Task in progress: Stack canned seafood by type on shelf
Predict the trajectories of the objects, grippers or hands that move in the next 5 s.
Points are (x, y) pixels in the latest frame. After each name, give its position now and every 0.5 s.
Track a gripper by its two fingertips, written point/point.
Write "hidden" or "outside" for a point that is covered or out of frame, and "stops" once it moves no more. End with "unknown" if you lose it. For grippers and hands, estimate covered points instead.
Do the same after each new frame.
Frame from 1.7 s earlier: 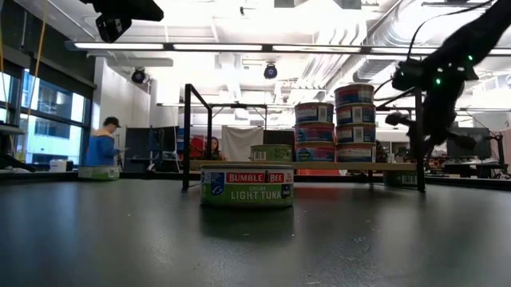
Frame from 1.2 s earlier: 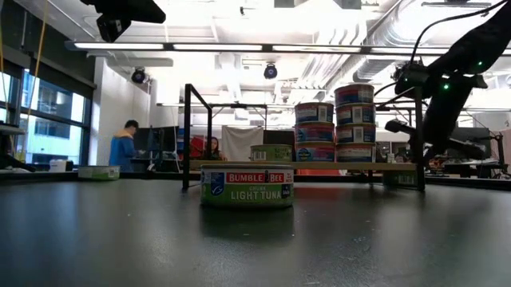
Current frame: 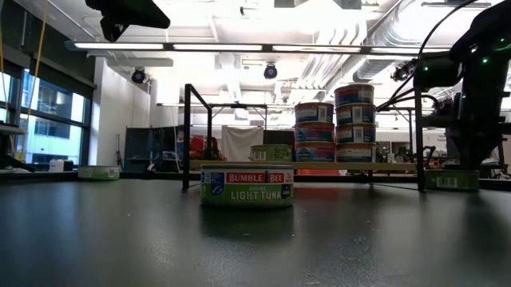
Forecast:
green tuna can: (451, 180) (455, 181) (455, 181) (443, 181) (455, 182) (474, 183) (489, 184) hidden hidden hidden (455, 201)
black-framed wooden shelf with cans: (303, 147) (303, 147) (301, 147) (291, 147) (285, 147) (281, 147) stops
left gripper: (168, 25)/(166, 26) (168, 25)/(166, 26) (168, 25)/(166, 26) (167, 28)/(165, 30) (167, 30)/(164, 31) (167, 31)/(164, 33) (171, 49)/(168, 50) (184, 37)/(181, 39) (177, 32)/(174, 33) (216, 99)/(212, 101) (239, 155)/(235, 157)
right gripper: (467, 170)/(472, 170) (469, 170)/(474, 170) (469, 170)/(474, 170) (452, 170)/(457, 170) (466, 170)/(471, 170) (488, 170)/(494, 170) (503, 170)/(509, 170) outside outside outside (469, 162)/(480, 162)

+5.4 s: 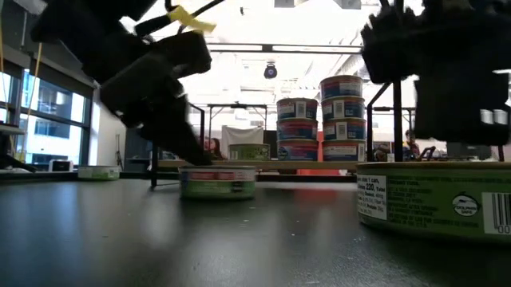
green tuna can: (455, 201) (455, 201) (455, 201) (455, 201) (442, 201) (395, 181) (315, 157) (309, 160) (307, 162) (279, 140) (251, 118)
green Bumble Bee tuna can: (217, 183) (177, 179) stops
left gripper: (210, 164)/(206, 165) (184, 103)/(181, 104) (260, 107)/(256, 110) (336, 112)/(332, 116) (381, 157)/(376, 160) (329, 165)/(324, 167) (235, 167)/(231, 168) (148, 133)/(145, 136) (137, 135)/(133, 137) outside outside
right gripper: (455, 142)/(467, 143) (312, 68)/(318, 71) (385, 95)/(391, 98) (458, 122)/(464, 124) (468, 132)/(474, 134) (413, 92)/(427, 94) (318, 31)/(343, 30) (291, 61)/(304, 76) (299, 95)/(339, 107) (271, 93)/(304, 103) (243, 91)/(269, 99)

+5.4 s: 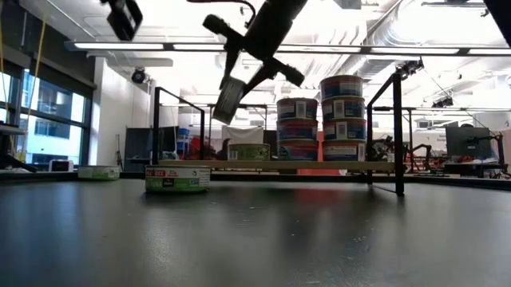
green tuna can: (229, 100) (229, 120) (227, 110) (245, 112) (243, 124) (245, 127) (248, 128) (246, 128) (246, 134) stops
right gripper: (221, 89)/(240, 96) (222, 111)/(240, 116) (216, 100)/(235, 109) (239, 99)/(249, 112) (238, 110)/(246, 123) (240, 114)/(249, 127) (240, 116)/(248, 132) (235, 118)/(242, 136) (232, 125)/(252, 143) (217, 109)/(243, 127) (202, 93)/(234, 111)

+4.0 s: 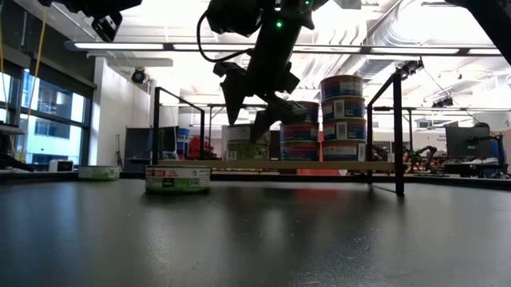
green tuna can: (246, 134) (246, 135) (247, 136) (247, 136) (247, 136) (248, 136) (257, 135) (270, 134) (274, 134) stops
black-framed wooden shelf with cans: (278, 145) (278, 145) (278, 145) (278, 145) (278, 145) (280, 145) (293, 144) (308, 144) (313, 144) stops
left gripper: outside outside (146, 7)/(142, 7) (149, 35)/(145, 35) (154, 81)/(150, 81) (161, 118)/(157, 119) (178, 125)/(173, 126) (205, 124)/(200, 125) (164, 127)/(159, 128) (150, 111)/(147, 114) (176, 134)/(173, 135)
right gripper: (232, 125)/(252, 143) (217, 109)/(243, 127) (202, 93)/(234, 111) outside outside outside outside outside outside outside (342, 83)/(348, 87)

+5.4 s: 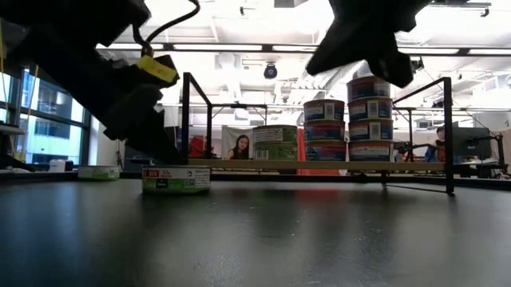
green Bumble Bee tuna can: (176, 180) (165, 182) (159, 183) (159, 183) (156, 183) (158, 183) (157, 184) (156, 185) (153, 185) (133, 163) (181, 161)
left gripper: (185, 166)/(181, 167) (165, 132)/(161, 134) (148, 115)/(144, 118) (133, 123)/(129, 126) (149, 163)/(145, 166) (161, 162)/(157, 164) (149, 155)/(147, 155) (137, 149)/(137, 146) (134, 164)/(138, 161) (118, 159)/(123, 153) (90, 158)/(94, 153)
right gripper: (307, 70)/(312, 74) (233, 44)/(238, 51) (208, 67)/(213, 74) (255, 164)/(261, 167) (218, 167)/(223, 170) (213, 176)/(218, 178) (217, 173)/(222, 175) (220, 170)/(227, 172) (204, 176)/(208, 179) (174, 120)/(178, 123) (158, 54)/(161, 60)

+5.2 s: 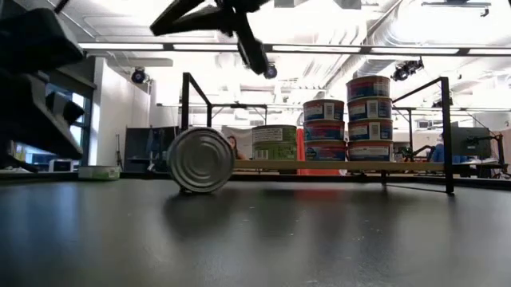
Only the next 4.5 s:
green Bumble Bee tuna can: (200, 160) (228, 161) (229, 161) (217, 160) (219, 154) (225, 146) (231, 139) (224, 145) (220, 148) (220, 148)
left gripper: (79, 158)/(82, 152) (90, 131)/(94, 127) (93, 131)/(97, 126) (92, 140)/(96, 135) (87, 150)/(91, 145) (81, 161)/(85, 156) (75, 172)/(79, 166) stops
right gripper: (151, 28)/(155, 34) (207, 50)/(212, 64) (222, 113)/(227, 119) (220, 136)/(221, 144) (223, 134)/(222, 143) (228, 129)/(227, 138) (233, 124)/(231, 133) (230, 133)/(229, 142) (227, 136)/(227, 142) (228, 131)/(229, 135)

